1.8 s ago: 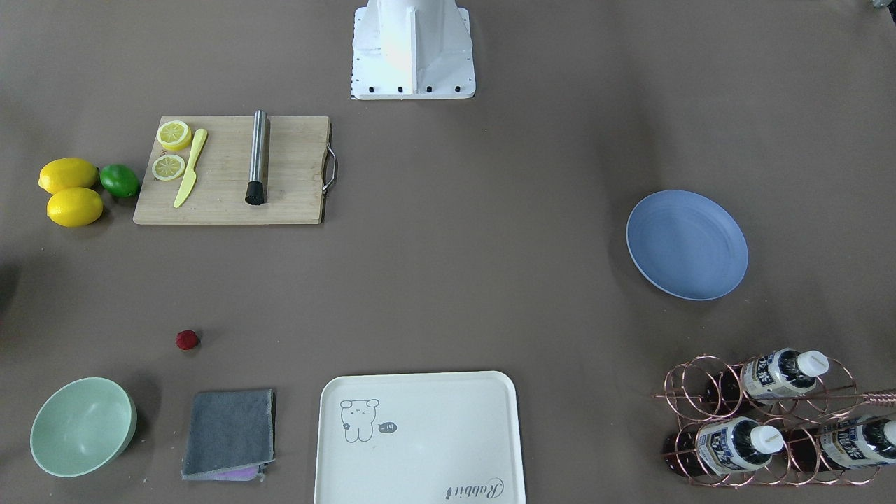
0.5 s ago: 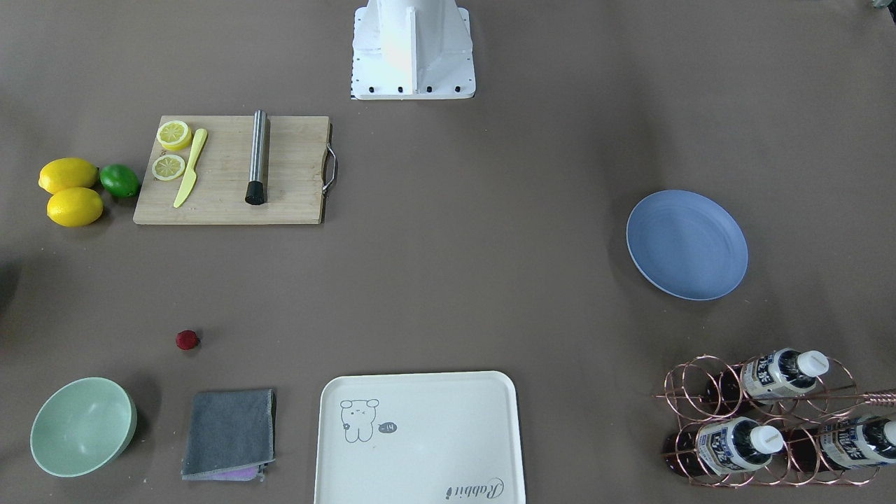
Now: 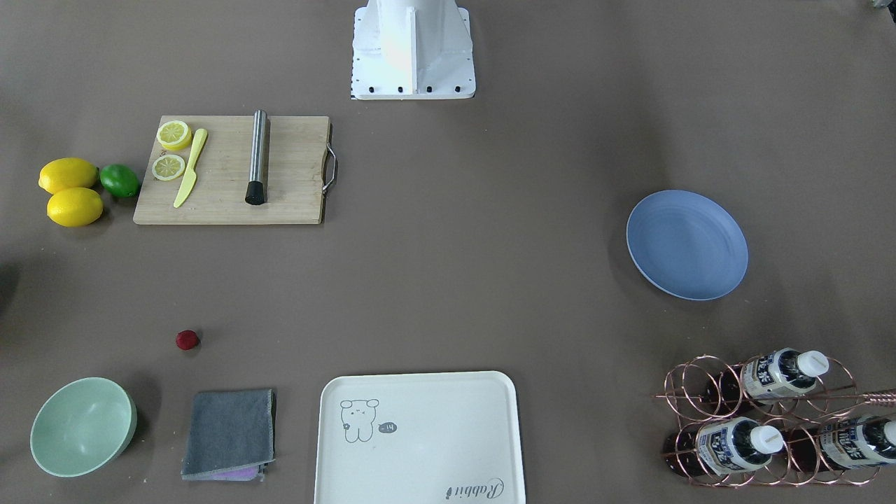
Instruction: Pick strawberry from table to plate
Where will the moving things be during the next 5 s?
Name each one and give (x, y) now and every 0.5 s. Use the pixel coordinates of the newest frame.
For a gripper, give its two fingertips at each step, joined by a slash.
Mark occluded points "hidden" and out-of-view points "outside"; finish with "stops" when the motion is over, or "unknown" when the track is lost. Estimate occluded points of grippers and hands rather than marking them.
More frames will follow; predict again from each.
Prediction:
blue plate: (686, 245) (686, 245) (686, 245) (686, 245) (686, 245) (686, 245) (686, 245) (686, 245) (656, 244) (609, 243) (561, 242)
robot's left gripper: outside outside outside outside (868, 228)/(821, 218) (795, 259)/(753, 249) (770, 262)/(732, 251) (756, 260)/(731, 252) (722, 252)/(720, 251) (698, 244)/(696, 243) (625, 244)/(623, 243)
robot's right gripper: outside outside outside outside (6, 226)/outside (38, 233)/outside stops

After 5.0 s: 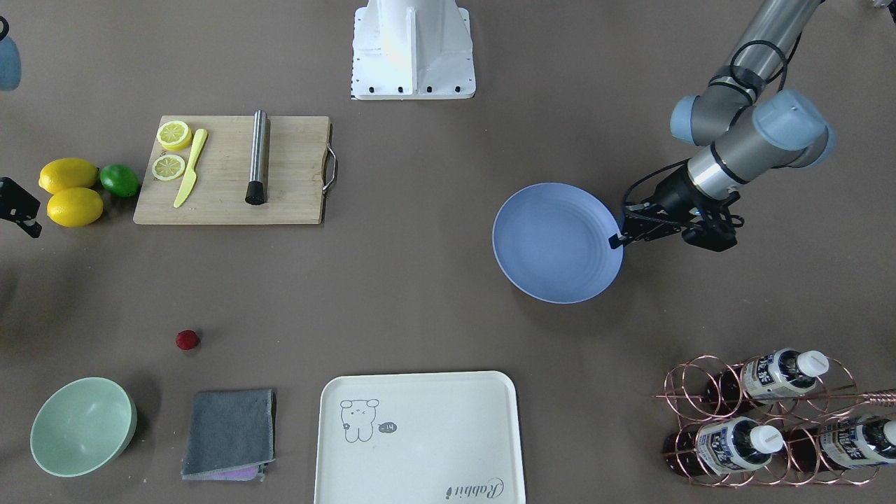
blue plate: (557, 242) (488, 246) (425, 249) (422, 252) stops
red strawberry: (186, 340) (186, 340) (186, 340) (186, 340) (186, 340) (186, 340) (186, 340) (186, 340) (186, 340) (186, 340) (209, 331)
robot's left gripper: (616, 245)/(614, 245) (519, 248)/(517, 247) (484, 245)/(482, 245) (481, 248)/(474, 247) (543, 248)/(501, 244) (630, 235)/(584, 228) (654, 230)/(607, 222) (659, 225)/(613, 217) stops
robot's right gripper: (41, 232)/outside (42, 231)/outside (42, 231)/outside (42, 232)/outside (62, 238)/(2, 247) (139, 266)/(81, 277) (200, 309)/(142, 317) (211, 338)/(161, 345) (206, 341)/(162, 346) (213, 336)/(173, 340) (206, 338)/(186, 339)

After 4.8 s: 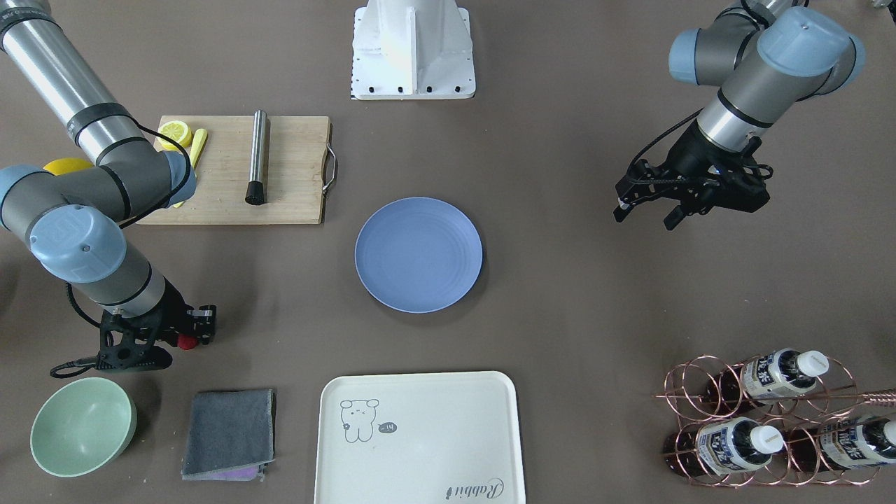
red strawberry: (186, 340) (236, 320) (286, 300) (330, 281) (369, 262) (409, 243) (413, 246) stops
robot's left gripper: (663, 227)/(617, 219) (675, 229)/(628, 221) (801, 232)/(747, 225) outside outside outside outside outside outside outside outside
robot's right gripper: (212, 336)/(176, 339) (217, 334)/(199, 335) (275, 309)/(258, 308) (370, 272)/(353, 270) (413, 243)/(397, 241) (425, 242)/(409, 240) (421, 252)/(405, 249) (421, 255)/(403, 252) (434, 256)/(389, 253) (378, 278)/(321, 277) (145, 283)/(72, 293)

